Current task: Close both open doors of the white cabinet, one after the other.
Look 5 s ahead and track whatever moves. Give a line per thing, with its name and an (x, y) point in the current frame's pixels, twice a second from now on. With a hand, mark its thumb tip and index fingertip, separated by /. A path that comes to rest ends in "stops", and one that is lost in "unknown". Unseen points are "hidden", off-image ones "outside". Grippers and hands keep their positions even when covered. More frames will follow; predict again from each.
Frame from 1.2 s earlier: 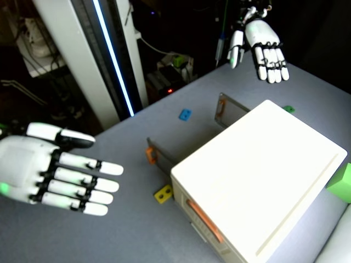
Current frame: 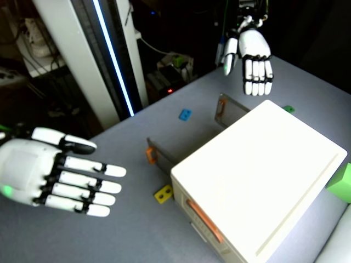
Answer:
left robot hand: (96, 147)/(125, 172) (96, 148)/(125, 173) (96, 148)/(125, 174) (95, 149)/(124, 174) (95, 150)/(124, 175) (95, 150)/(124, 175) (96, 150)/(124, 175) (97, 146)/(126, 173) (101, 135)/(132, 159) (113, 126)/(147, 149) (121, 123)/(157, 143)
right robot hand: (226, 75)/(248, 94) (220, 79)/(240, 100) (214, 83)/(231, 105) (208, 87)/(223, 111) (205, 92)/(218, 117) (201, 97)/(213, 123) (198, 99)/(209, 126) (200, 92)/(210, 118) (205, 82)/(217, 105) (216, 75)/(235, 96) (221, 72)/(242, 91)

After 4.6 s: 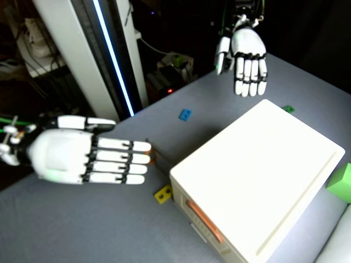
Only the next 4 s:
transparent cabinet door with orange handle: (160, 161) (167, 157) (175, 153) (187, 151) (189, 152) hidden hidden hidden hidden
left robot hand: (115, 124)/(150, 147) (122, 123)/(158, 142) (130, 121)/(167, 137) (139, 116)/(177, 129) (151, 117)/(190, 127) (159, 121)/(198, 131) (157, 121)/(195, 132) (136, 117)/(174, 134) (115, 129)/(147, 157)
right robot hand: (218, 74)/(238, 94) (222, 72)/(244, 90) (225, 70)/(248, 88) (225, 70)/(249, 88) (225, 71)/(247, 89) (224, 71)/(246, 89) (224, 71)/(247, 89) (231, 68)/(258, 82) (237, 68)/(270, 76)

